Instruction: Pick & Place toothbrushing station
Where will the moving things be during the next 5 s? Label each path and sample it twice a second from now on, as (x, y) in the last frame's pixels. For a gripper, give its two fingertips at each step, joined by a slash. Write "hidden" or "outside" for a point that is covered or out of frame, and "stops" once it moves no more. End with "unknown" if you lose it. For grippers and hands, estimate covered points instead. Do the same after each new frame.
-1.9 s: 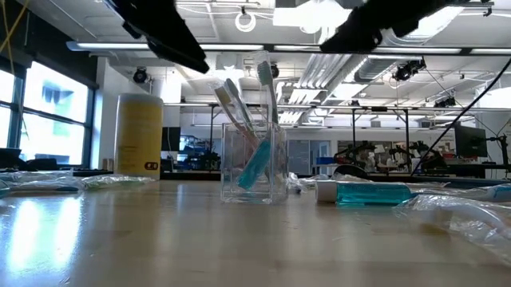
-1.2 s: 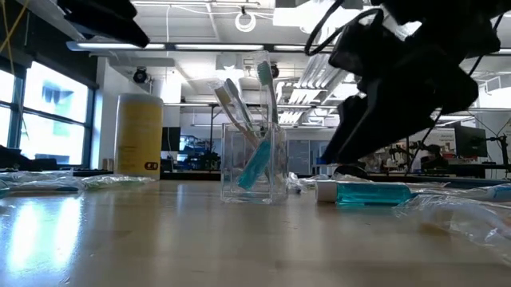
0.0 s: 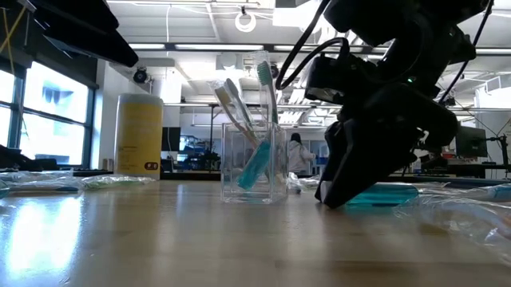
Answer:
blue mouthwash bottle: (370, 194) (379, 193) (387, 164) (391, 104) (382, 18) hidden (310, 1) (295, 5) (271, 51) (270, 40) (276, 14)
robot's left gripper: (135, 58)/(114, 25) (135, 58)/(114, 25) (135, 58)/(115, 24) (135, 56)/(113, 20) (140, 18)/outside outside (134, 12)/outside (150, 7)/outside (181, 41)/(182, 27) (231, 42)/(236, 30) (264, 14)/outside
robot's right gripper: (349, 231)/(338, 219) (351, 229)/(346, 225) (352, 202)/(345, 197) (343, 123)/(337, 120) (316, 6)/(310, 8) outside outside outside (253, 13)/(248, 20) outside outside

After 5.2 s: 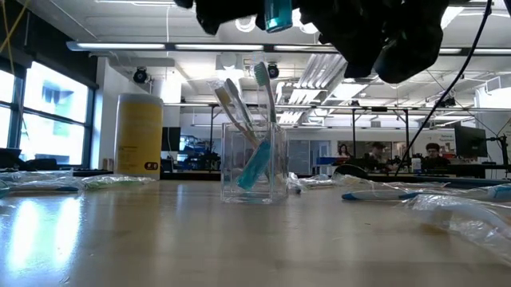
blue mouthwash bottle: (278, 4) (277, 5) (276, 6) (275, 5) (267, 3) (252, 1) (259, 1) (262, 1) (259, 3) (260, 6) (261, 10)
robot's left gripper: (272, 9)/outside outside outside outside outside outside outside outside outside outside outside
robot's right gripper: outside outside outside outside outside outside/(269, 3) outside outside (248, 0)/(248, 4) (255, 32)/(254, 34) (255, 33)/(255, 36)

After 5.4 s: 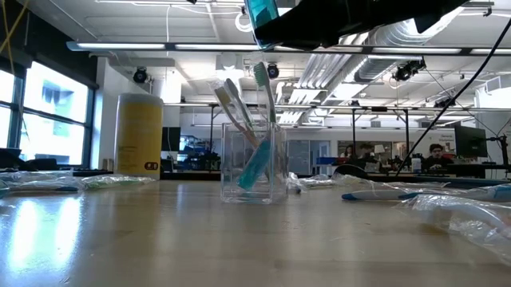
blue mouthwash bottle: (261, 13) (247, 31) (239, 55) (244, 85) (251, 104) (250, 120) (242, 142) (242, 153) stops
robot's left gripper: outside (249, 1)/outside (236, 33)/(238, 28) (237, 70)/(239, 65) (247, 88)/(250, 86) (246, 107)/(248, 104) (239, 123)/(241, 122) (242, 134)/(245, 133) (247, 126)/(256, 120) (218, 93)/(221, 84) (52, 125)/(41, 132)
robot's right gripper: (256, 35)/(255, 37) (276, 64)/(280, 64) (289, 79)/(294, 74) (294, 93)/(300, 84) (294, 93)/(300, 84) (295, 94)/(300, 85) (292, 97)/(296, 89) (292, 97)/(295, 90) (293, 98)/(296, 91) (304, 99)/(315, 85) (305, 102)/(315, 89)

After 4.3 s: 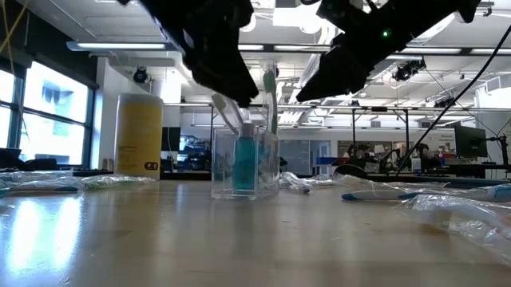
wrapped dark gray toothbrush: (84, 180) (84, 180) (84, 180) (84, 180) (84, 180) (91, 173) (135, 120) (190, 10) (233, 19) (253, 66) (257, 86)
wrapped gray-bristled toothbrush: (246, 134) (246, 134) (246, 134) (246, 134) (246, 134) (247, 133) (255, 132) (281, 132) stops
wrapped green-handled toothbrush: (118, 182) (118, 182) (118, 182) (118, 182) (118, 182) (125, 182) (150, 184) stops
robot's left gripper: (248, 103)/(255, 96) (103, 103)/(99, 106) (34, 146)/(25, 159) (92, 155)/(92, 166) (67, 185)/(70, 197) (71, 196)/(71, 196) (160, 113)/(161, 114) outside (236, 11)/(236, 11) (255, 53)/(255, 53) (260, 74)/(260, 74)
robot's right gripper: (298, 97)/(308, 86) (305, 101)/(316, 87) (303, 104)/(312, 94) (299, 101)/(308, 94) (301, 105)/(309, 97) (301, 104)/(309, 96) (301, 103)/(311, 95) (300, 96)/(315, 88) (299, 88)/(314, 81) stops

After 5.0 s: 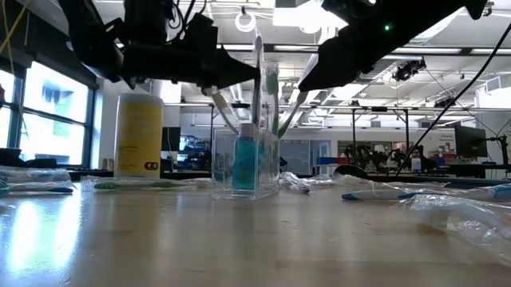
wrapped dark gray toothbrush: (257, 86) (257, 95) (256, 103) (256, 112) (262, 122) (270, 128) stops
robot's left gripper: (260, 74)/(260, 74) (261, 86)/(261, 86) (260, 93)/(261, 92) (257, 105)/(258, 104) (257, 108)/(258, 105) (255, 81)/(259, 75) (225, 33)/(222, 21) (94, 28)/outside outside outside outside
robot's right gripper: (300, 88)/(316, 78) (300, 88)/(316, 78) (300, 88)/(316, 78) (300, 88)/(315, 78) (300, 89)/(315, 79) (300, 89)/(315, 78) (310, 70)/(326, 58) (312, 68)/(328, 55) (319, 57)/(332, 44) (339, 35)/(343, 31) (366, 41)/(359, 39)

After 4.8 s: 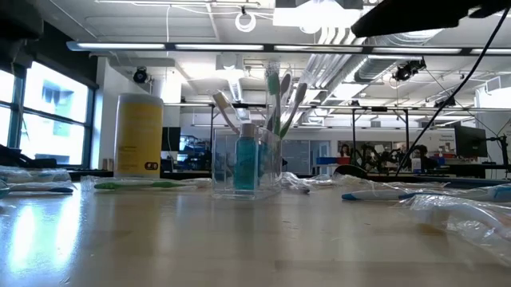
blue mouthwash bottle: (2, 189) (2, 189) (4, 189) (24, 174) (145, 55) (210, 28) (224, 58) (227, 76) (217, 52) (189, 51) (190, 69)
robot's left gripper: outside outside outside outside (122, 67)/(121, 69) (210, 32)/(204, 40) (215, 59)/(206, 65) (228, 65)/(219, 70) (217, 41)/(209, 47) (186, 43)/(179, 48) (193, 67)/(187, 74)
robot's right gripper: (354, 34)/(352, 31) (379, 52)/(368, 47) (387, 58)/(375, 53) (387, 63)/(373, 58) (356, 75)/(356, 70) (341, 63)/(347, 60) (365, 36)/(364, 47) (378, 28)/(372, 41) (362, 31)/(364, 47) outside/(350, 19) outside/(338, 27)

